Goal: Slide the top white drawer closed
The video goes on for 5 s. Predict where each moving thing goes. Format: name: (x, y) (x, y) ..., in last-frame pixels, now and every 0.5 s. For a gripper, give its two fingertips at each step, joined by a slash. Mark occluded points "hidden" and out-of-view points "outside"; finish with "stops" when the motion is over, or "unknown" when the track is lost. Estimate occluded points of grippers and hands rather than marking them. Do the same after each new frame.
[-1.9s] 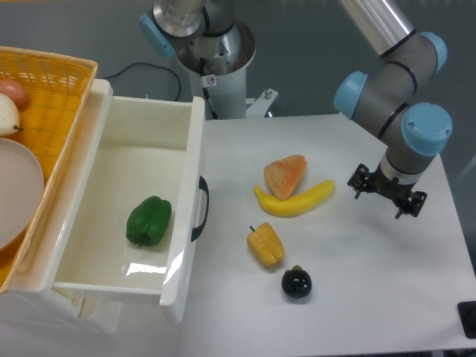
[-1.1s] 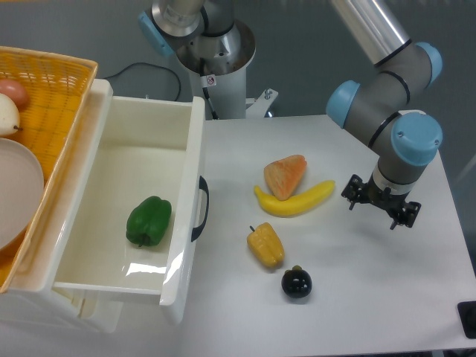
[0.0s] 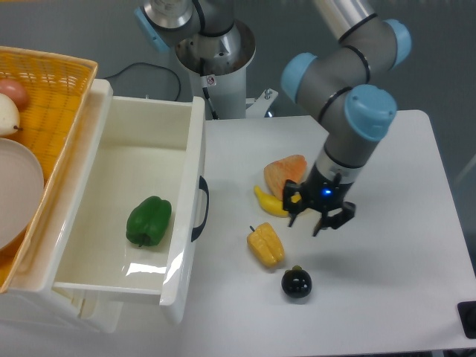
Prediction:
white drawer with black handle: (132, 202) (132, 202) (132, 202) (132, 202) (132, 202) (132, 202) (130, 203) (124, 205) (119, 206) (113, 205) (108, 203)
green bell pepper: (149, 221) (149, 221) (149, 221) (149, 221) (149, 221) (149, 221) (147, 221) (138, 222) (130, 225) (122, 223) (115, 221)
gripper: (318, 229)/(294, 220) (268, 228)/(252, 220) (252, 220)/(240, 214) (242, 220)/(236, 217) (227, 220)/(223, 218) (218, 215)/(214, 213) (213, 214)/(209, 212) (205, 214)/(201, 212) (196, 213)/(191, 211) (190, 211)/(186, 209) (182, 207)/(178, 205)

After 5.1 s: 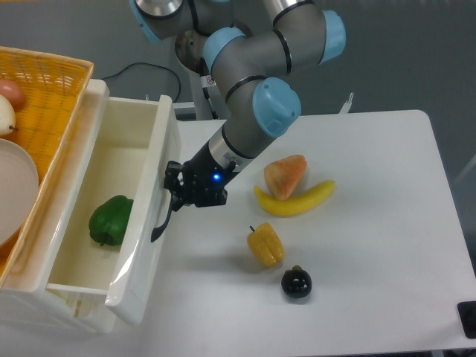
white drawer with black handle: (107, 202) (100, 201) (92, 199) (86, 198) (81, 197) (76, 196) (72, 196) stops
green bell pepper: (113, 220) (100, 218) (88, 217) (79, 215) (74, 214) hidden hidden hidden hidden hidden hidden
gripper: (181, 206)/(177, 204) (170, 203)/(166, 200) (158, 201)/(154, 198) (149, 196)/(145, 194) (141, 193)/(136, 190) (133, 192)/(129, 189) (128, 192)/(124, 189) (129, 195)/(124, 192) (129, 194)/(124, 191) (130, 196)/(123, 192) (208, 208)/(173, 192)

